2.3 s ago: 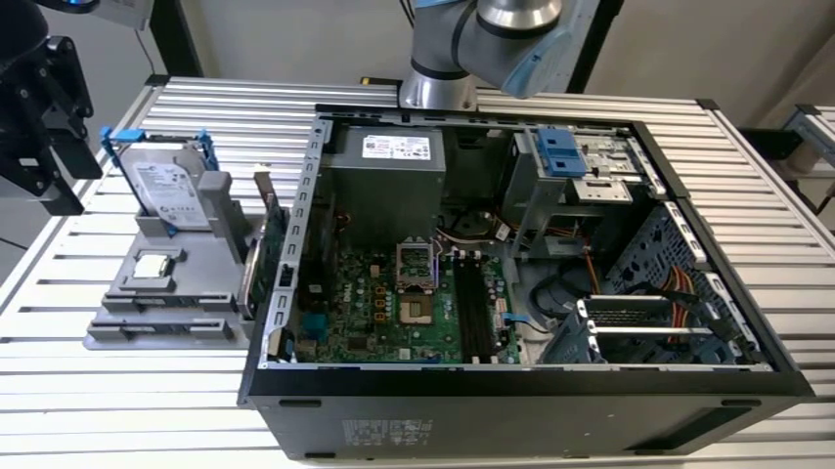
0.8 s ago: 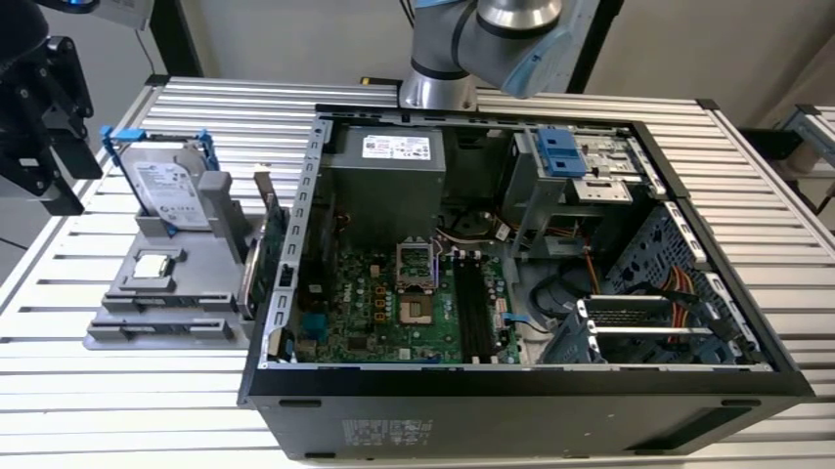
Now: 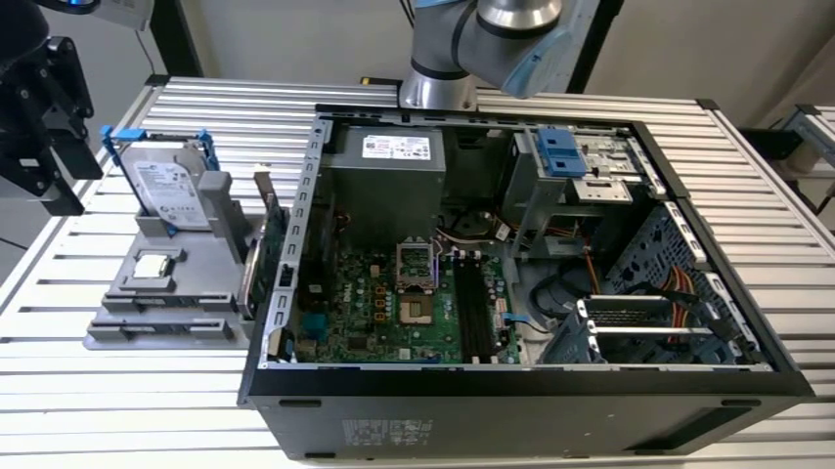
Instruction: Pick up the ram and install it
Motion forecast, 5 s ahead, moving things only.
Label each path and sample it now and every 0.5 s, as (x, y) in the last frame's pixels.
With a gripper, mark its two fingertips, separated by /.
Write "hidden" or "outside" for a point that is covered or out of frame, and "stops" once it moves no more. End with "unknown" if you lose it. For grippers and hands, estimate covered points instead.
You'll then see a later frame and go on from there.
gripper: (93, 147)/(53, 222) (96, 150)/(57, 226) (102, 156)/(62, 231) (108, 161)/(63, 235) (108, 162)/(63, 236) (109, 163)/(63, 237) (110, 164)/(64, 238) (111, 165)/(66, 240) stops

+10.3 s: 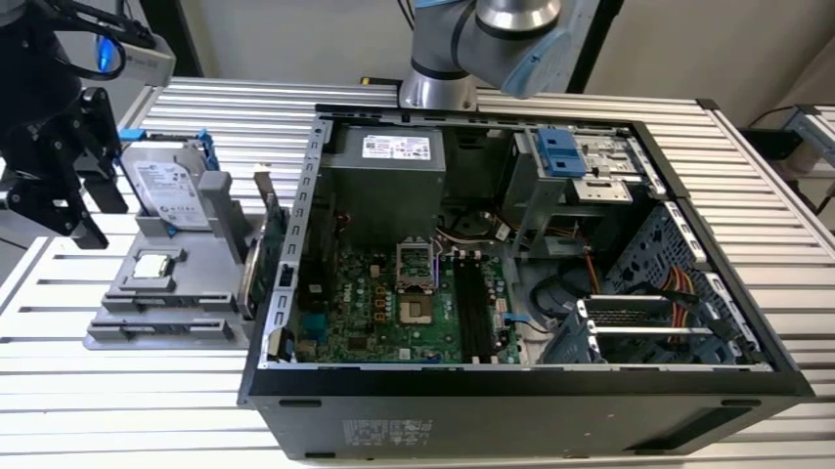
gripper: (120, 184)/(78, 257) (121, 185)/(79, 259) (122, 187)/(80, 260) (122, 189)/(81, 262) (123, 190)/(82, 263) (124, 192)/(83, 265) (125, 195)/(84, 267) (126, 197)/(86, 270) stops

